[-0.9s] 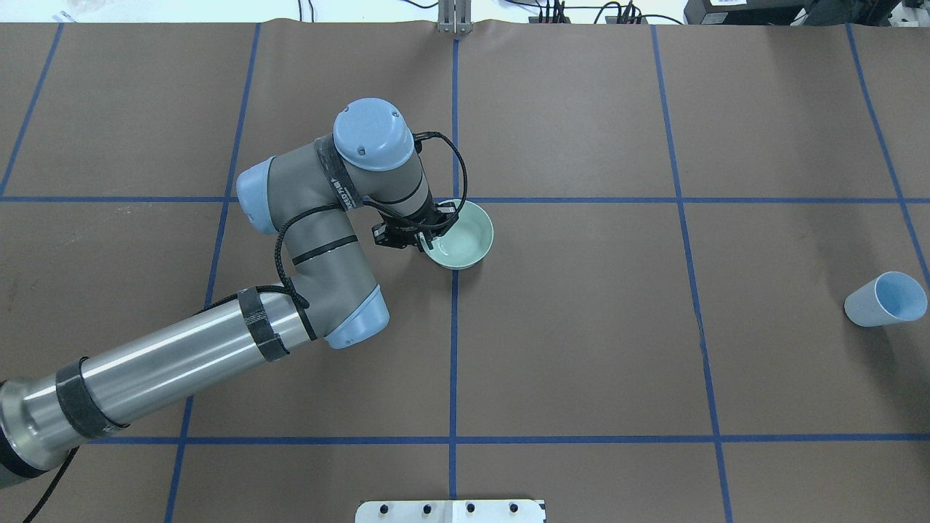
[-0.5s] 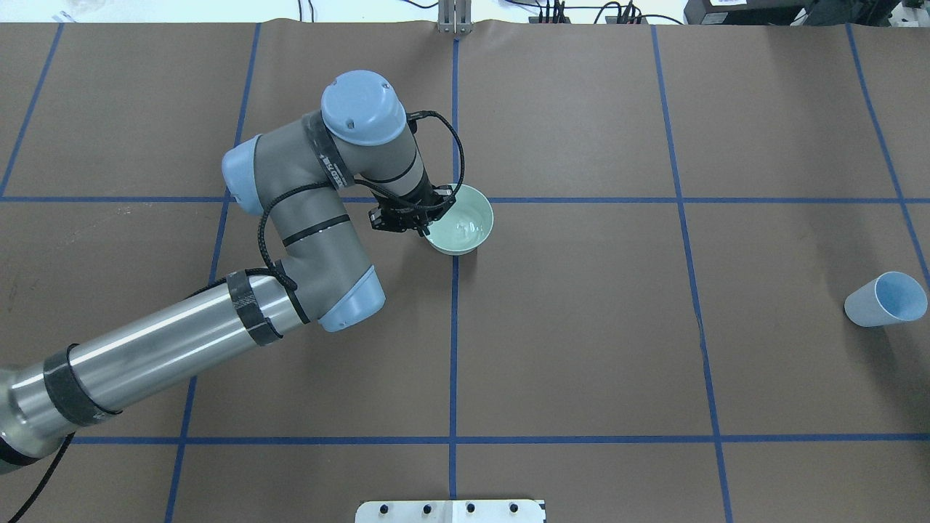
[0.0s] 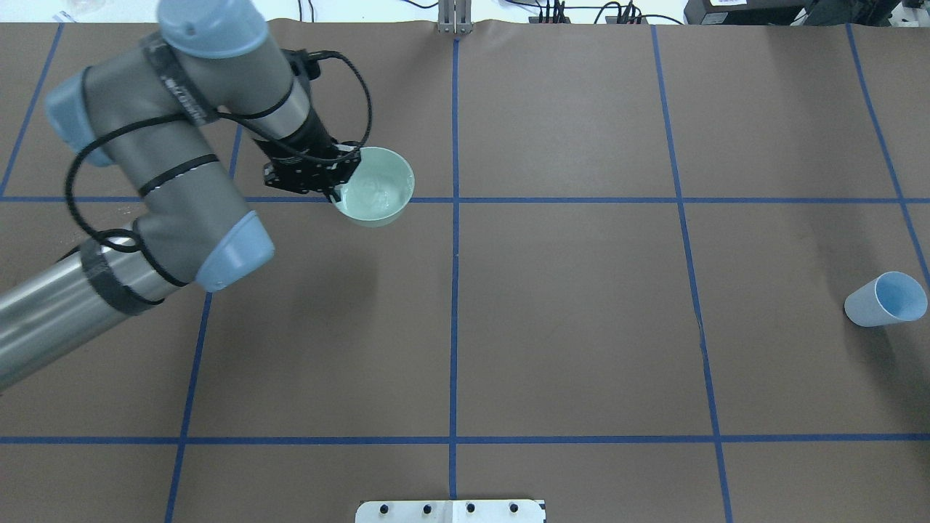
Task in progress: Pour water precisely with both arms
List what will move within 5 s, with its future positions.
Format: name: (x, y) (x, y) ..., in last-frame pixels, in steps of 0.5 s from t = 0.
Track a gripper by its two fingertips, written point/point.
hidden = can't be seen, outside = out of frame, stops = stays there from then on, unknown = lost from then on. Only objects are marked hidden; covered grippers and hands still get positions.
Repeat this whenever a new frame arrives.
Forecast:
pale green bowl: (373, 186) (210, 225) (113, 256) (81, 275) stops
robot's left gripper: (333, 198)/(334, 198) (163, 232)/(164, 232) (68, 258)/(69, 258) (47, 276)/(48, 276) (24, 264)/(57, 266) outside/(48, 234) outside outside outside outside outside

